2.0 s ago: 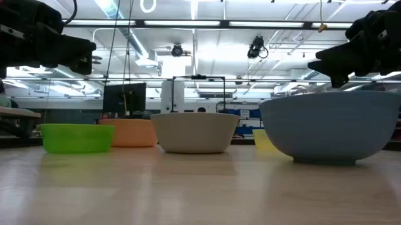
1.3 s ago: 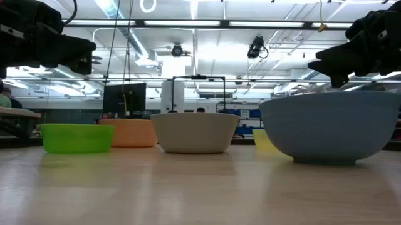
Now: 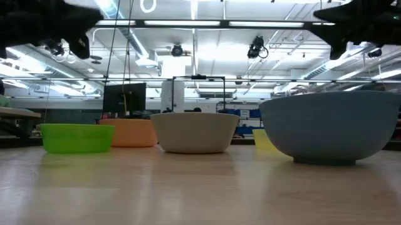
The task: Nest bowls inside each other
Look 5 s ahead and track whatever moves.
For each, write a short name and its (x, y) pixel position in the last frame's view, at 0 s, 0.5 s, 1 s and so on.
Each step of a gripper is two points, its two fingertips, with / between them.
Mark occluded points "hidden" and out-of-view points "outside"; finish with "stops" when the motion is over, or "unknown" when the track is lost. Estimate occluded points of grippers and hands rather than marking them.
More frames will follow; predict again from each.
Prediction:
robot's left gripper: (104, 20)/(101, 16) (141, 51)/(141, 49) (162, 45)/(163, 42) (163, 43)/(164, 39) (162, 47)/(163, 44) (163, 40)/(164, 36) (157, 52)/(159, 50) (155, 41)/(157, 40) (151, 48)/(152, 47) (144, 46)/(145, 44) (143, 46)/(144, 44)
robot's right gripper: (312, 17)/(307, 28) (253, 43)/(256, 51) (224, 60)/(228, 66) (208, 17)/(211, 26) (209, 16)/(213, 25) (209, 17)/(213, 26) (216, 40)/(221, 45) (209, 75)/(215, 78) (175, 85)/(181, 86) (206, 102)/(209, 103) (206, 115)/(211, 117)

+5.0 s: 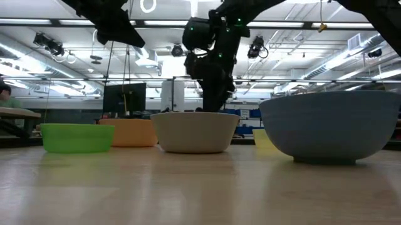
beige bowl: (195, 133) (195, 133) (180, 111) (165, 90) (150, 95) (137, 117) (132, 129) stops
robot's left gripper: (143, 46)/(144, 44) (143, 46)/(144, 44) (143, 46)/(144, 44) (155, 21)/(156, 19) (157, 4)/(158, 1) (156, 9)/(158, 6) (156, 11)/(157, 8) (153, 21)/(155, 19) (151, 27)/(153, 25) stops
robot's right gripper: (206, 115)/(211, 117) (205, 135)/(211, 135) (206, 130)/(207, 130) (180, 85)/(180, 85) (162, 93)/(162, 93) (148, 107)/(152, 109) (157, 93)/(164, 96) (185, 90)/(189, 92) (234, 112)/(234, 110) (293, 74)/(288, 81) (311, 112)/(306, 118)

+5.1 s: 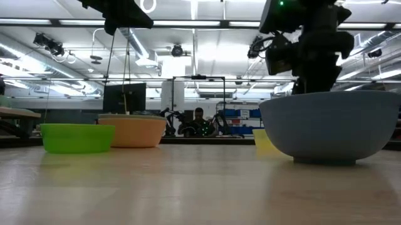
blue-gray bowl: (330, 127) (300, 118) (218, 75) (165, 72) (134, 104) (133, 123) stops
robot's left gripper: (152, 26)/(153, 24) (152, 26)/(153, 24) (156, 10)/(158, 7) (157, 2)/outside (157, 4)/(158, 1) (156, 12)/(157, 9) (138, 28)/(139, 25) (119, 53)/(121, 51) (95, 72)/(97, 70) (94, 72)/(96, 71) (87, 76)/(88, 73)
robot's right gripper: (310, 117)/(306, 123) (294, 124)/(294, 124) (216, 71)/(216, 71) (172, 75)/(172, 75) (151, 104)/(152, 104) (150, 101)/(156, 104) (165, 83)/(169, 85) (185, 54)/(188, 57) (212, 48)/(214, 48) (252, 39)/(255, 38) (267, 69)/(272, 69)

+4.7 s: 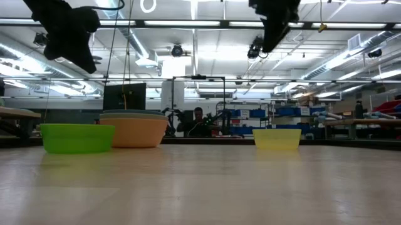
yellow bowl: (277, 139) (277, 139) (277, 139) (269, 136) (261, 133) (205, 100) (156, 93) hidden hidden hidden hidden
robot's left gripper: (93, 73)/(95, 71) (75, 94)/(77, 93) (90, 104)/(92, 102) (125, 73)/(126, 69) (128, 70)/(129, 66) (151, 29)/(152, 24) outside outside (131, 54)/(132, 49) (85, 103)/(88, 101) (63, 125)/(67, 124)
robot's right gripper: (264, 52)/(267, 51) (270, 74)/(274, 74) (269, 84)/(275, 85) (255, 127)/(262, 127) (255, 137)/(257, 137) (193, 79)/(193, 79) (144, 83)/(144, 83) (135, 94)/(139, 94) (175, 77)/(178, 77) (192, 63)/(195, 63) (198, 79)/(200, 79)

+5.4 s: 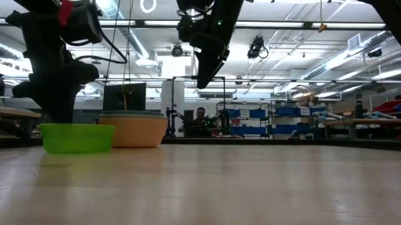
green bowl: (78, 138) (78, 138) (90, 137) (109, 110) (128, 83) (138, 82) (136, 110) hidden hidden hidden hidden
robot's left gripper: (62, 126)/(69, 124) (61, 141)/(68, 141) (80, 139)/(80, 139) (110, 95)/(110, 94) (125, 65)/(125, 65) (128, 86)/(129, 86) (128, 109)/(131, 109) (122, 107)/(128, 106) (98, 89)/(103, 88) (44, 77)/(44, 71) outside
robot's right gripper: (200, 88)/(202, 88) (198, 88)/(200, 87) (194, 87)/(197, 87) (205, 89)/(207, 89) (216, 54)/(218, 55) (220, 40)/(221, 42) (223, 74)/(225, 73) (224, 99)/(226, 97) (234, 93)/(236, 90) (259, 64)/(262, 65) (261, 70)/(265, 71)

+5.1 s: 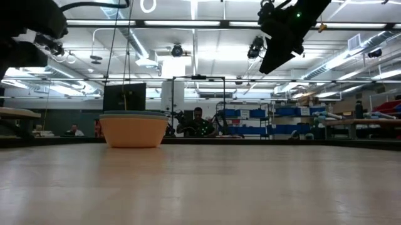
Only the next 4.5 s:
red bowl: hidden hidden hidden hidden (35, 96) (83, 88) (130, 80) (138, 86) (135, 111) (136, 112)
robot's left gripper: outside outside outside outside (55, 91)/(55, 91) (111, 69)/(111, 69) (131, 72)/(131, 72) (129, 83)/(129, 83) (121, 114)/(122, 114) (129, 108)/(132, 107)
robot's right gripper: (261, 71)/(264, 72) (258, 70)/(261, 71) (256, 68)/(259, 70) (254, 68)/(258, 69) (253, 67)/(256, 68) (252, 66)/(255, 68) stops

